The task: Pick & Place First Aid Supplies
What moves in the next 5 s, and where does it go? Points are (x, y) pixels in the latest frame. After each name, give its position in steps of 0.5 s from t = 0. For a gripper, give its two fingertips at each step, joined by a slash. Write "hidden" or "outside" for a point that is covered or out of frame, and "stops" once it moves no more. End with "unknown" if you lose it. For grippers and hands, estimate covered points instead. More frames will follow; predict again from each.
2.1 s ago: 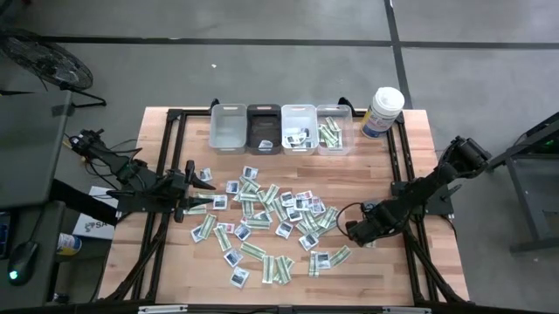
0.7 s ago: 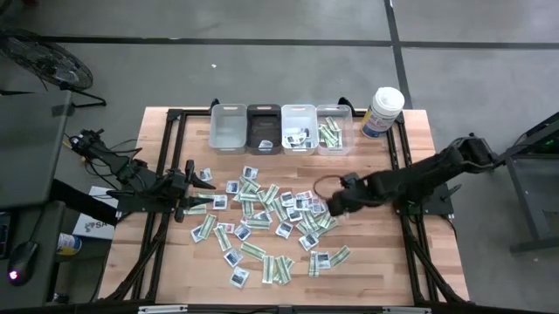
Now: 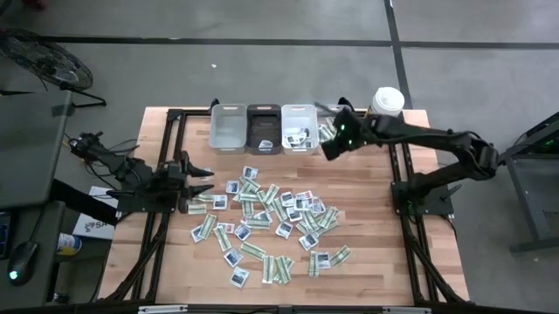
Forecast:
robot's right gripper: (333, 146)/(333, 146) (337, 134)/(337, 134) (338, 132)/(340, 131) (335, 134)/(340, 130) (333, 161)/(337, 157) (334, 185)/(337, 180) (342, 205)/(346, 201) (337, 213)/(342, 209) (337, 215)/(341, 208) (336, 220)/(339, 213) (335, 220)/(337, 215)

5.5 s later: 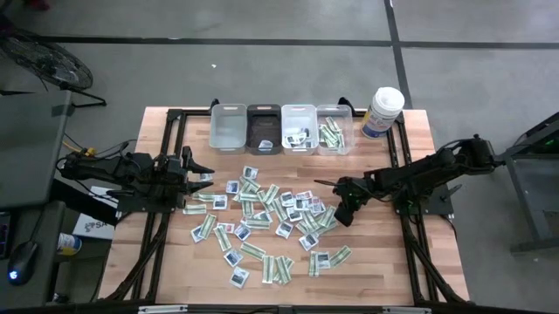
red and white packet: (332, 215) (334, 212) (338, 206) (331, 193) (312, 172) (297, 159) (284, 147) (281, 144) stops
robot's left gripper: (215, 173)/(214, 184) (215, 173)/(214, 184) (215, 173)/(214, 184) (215, 173)/(214, 184) (215, 173)/(214, 184) (213, 160)/(215, 171) (225, 151)/(228, 162) (252, 145)/(253, 155) (271, 134)/(272, 144) (280, 136)/(281, 145) (281, 140)/(281, 140)
robot's right gripper: (337, 215)/(337, 215) (340, 212)/(340, 212) (347, 205)/(347, 205) (338, 193)/(338, 193) (319, 169)/(319, 169) (308, 160)/(308, 160) (291, 148)/(291, 148) (288, 141)/(288, 141) stops

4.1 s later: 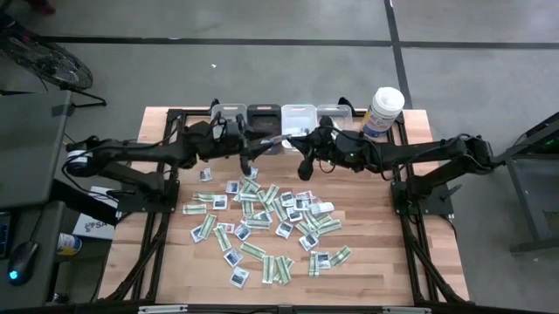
red and white packet: (277, 140) (278, 140) (279, 140) (280, 140) (273, 128) hidden hidden hidden (235, 131) stops
robot's left gripper: (273, 133)/(274, 143) (280, 137)/(281, 144) (281, 140)/(281, 140) (281, 139)/(281, 139) (271, 125)/(271, 125) (237, 119)/(237, 119) (233, 122)/(233, 122) (229, 119)/(235, 120) (217, 129)/(221, 133) (211, 147)/(214, 152) (207, 165)/(209, 170)
robot's right gripper: (288, 140)/(288, 140) (288, 142)/(288, 142) (288, 140)/(288, 140) (288, 144)/(289, 140) (306, 136)/(311, 128) (315, 132)/(321, 125) (318, 126)/(324, 119) (318, 124)/(324, 117) (321, 117)/(327, 111) (322, 119)/(328, 112) (323, 122)/(328, 116)

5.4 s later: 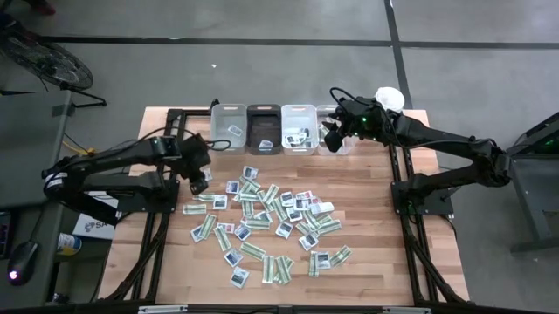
blue and white packet: (205, 174) (205, 174) (205, 174) (205, 174) (205, 174) (205, 174) (204, 173) (216, 151) (227, 130) (240, 118) (252, 114)
robot's left gripper: (203, 177)/(206, 182) (201, 176)/(206, 179) (198, 172)/(203, 173) (199, 167)/(204, 169) (198, 170)/(203, 172) (198, 174)/(203, 175) (200, 173)/(200, 173) (206, 168)/(206, 168) (222, 134)/(222, 134) (239, 117)/(239, 117) (249, 112)/(249, 112)
robot's right gripper: (322, 123)/(327, 117) (320, 127)/(325, 120) (319, 130)/(323, 122) (318, 131)/(323, 123) (318, 131)/(323, 123) (318, 131)/(322, 124) (318, 132)/(322, 124) (319, 133)/(323, 125) (311, 129)/(315, 122) (285, 126)/(288, 119) (265, 122)/(269, 115)

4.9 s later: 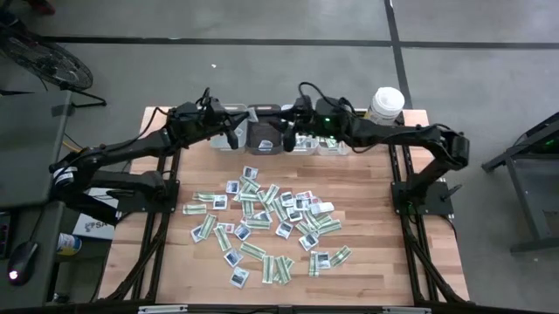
blue and white packet: (252, 114) (252, 115) (253, 115) (254, 115) (254, 115) hidden hidden hidden hidden (305, 137) (303, 137)
robot's left gripper: (248, 112)/(248, 112) (250, 114)/(250, 114) (251, 116)/(251, 116) (251, 116)/(251, 116) (250, 117)/(250, 117) (249, 115)/(250, 117) (240, 110)/(246, 122) (233, 109)/(239, 121) (233, 109)/(239, 122) (233, 110)/(239, 122) (235, 114)/(240, 126)
robot's right gripper: (269, 121)/(272, 114) (255, 121)/(258, 114) (254, 119)/(257, 115) (255, 118)/(256, 117) (258, 121)/(258, 121) (260, 124)/(260, 124) (284, 119)/(284, 119) (301, 125)/(301, 125) (303, 132)/(303, 132) stops

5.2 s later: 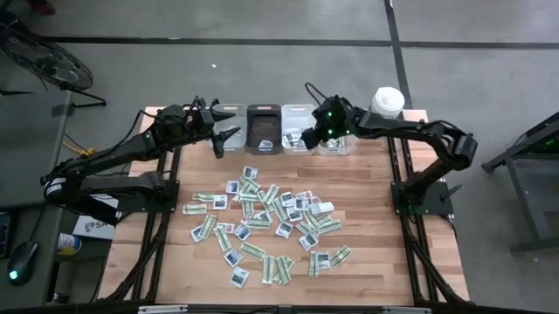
robot's right gripper: (300, 139)/(304, 137) (302, 168)/(303, 162) (305, 186)/(305, 179) (299, 200)/(299, 194) (300, 202)/(300, 196) (300, 202)/(300, 195) (300, 203)/(300, 196) (299, 201)/(299, 197) (298, 200)/(298, 200) (290, 196)/(290, 196) (282, 179)/(282, 179)

